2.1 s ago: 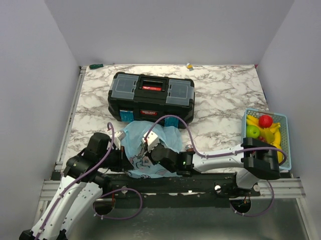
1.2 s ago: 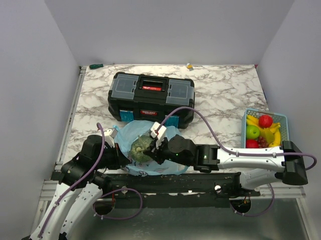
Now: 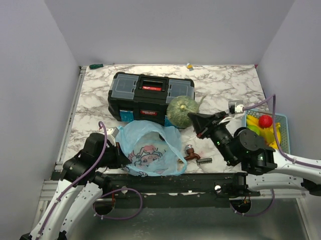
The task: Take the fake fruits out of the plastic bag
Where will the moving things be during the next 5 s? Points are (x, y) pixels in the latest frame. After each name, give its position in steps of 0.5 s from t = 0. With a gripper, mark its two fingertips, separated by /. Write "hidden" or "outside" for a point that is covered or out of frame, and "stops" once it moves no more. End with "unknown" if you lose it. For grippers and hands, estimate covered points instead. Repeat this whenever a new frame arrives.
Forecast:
green netted melon: (183, 112) (210, 112) (231, 97) hidden hidden (283, 127) stops
robot's right gripper: (190, 112)/(190, 112) (219, 109)/(219, 109) (230, 92)/(230, 92) (257, 95)/(257, 95) (278, 105)/(278, 106) (280, 117)/(281, 121) (279, 109)/(285, 127) (265, 96)/(271, 114) (222, 91)/(232, 104) (149, 128)/(165, 120) (139, 159)/(150, 141)

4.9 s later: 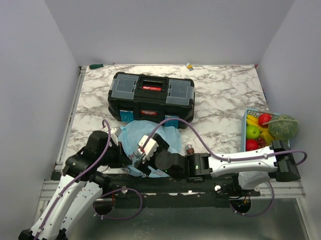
light blue plastic bag: (151, 149) (151, 149) (151, 149) (151, 147) (151, 147) (150, 148) (149, 149) (147, 150) stops
robot's right gripper: (137, 159)/(149, 142) (151, 157)/(161, 143) (154, 144)/(165, 132) (158, 136)/(169, 126) (161, 137)/(171, 127) (164, 135)/(169, 130) (153, 141)/(160, 134) (146, 151)/(153, 143) (144, 154)/(152, 145) (141, 159)/(151, 146) (142, 161)/(152, 148)

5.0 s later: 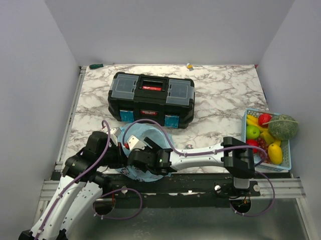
light blue plastic bag: (145, 152) (146, 152) (146, 152) (147, 151) (153, 149) stops
dark maroon round fruit: hidden hidden hidden hidden (145, 140) (132, 142) (128, 124) hidden hidden hidden hidden
robot's right gripper: (142, 161)/(152, 148) (144, 161)/(152, 151) (145, 160)/(152, 151) (143, 155)/(151, 146) (141, 146)/(150, 136) (128, 147)/(136, 138) (129, 122)/(140, 116) (182, 93)/(195, 93) (222, 109)/(232, 116) (253, 125)/(259, 135) (259, 131)/(264, 141)

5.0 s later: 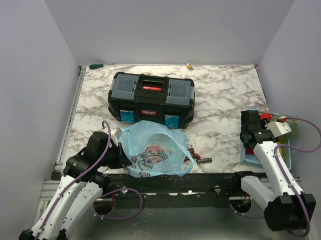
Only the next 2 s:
robot's left gripper: (131, 163)/(131, 163) (133, 163)/(134, 163) (130, 160)/(138, 160) (119, 153)/(131, 154) (99, 143)/(111, 148)
robot's right gripper: (259, 131)/(264, 142) (259, 132)/(265, 144) (254, 127)/(264, 144) (247, 118)/(256, 135) (239, 105)/(248, 120)

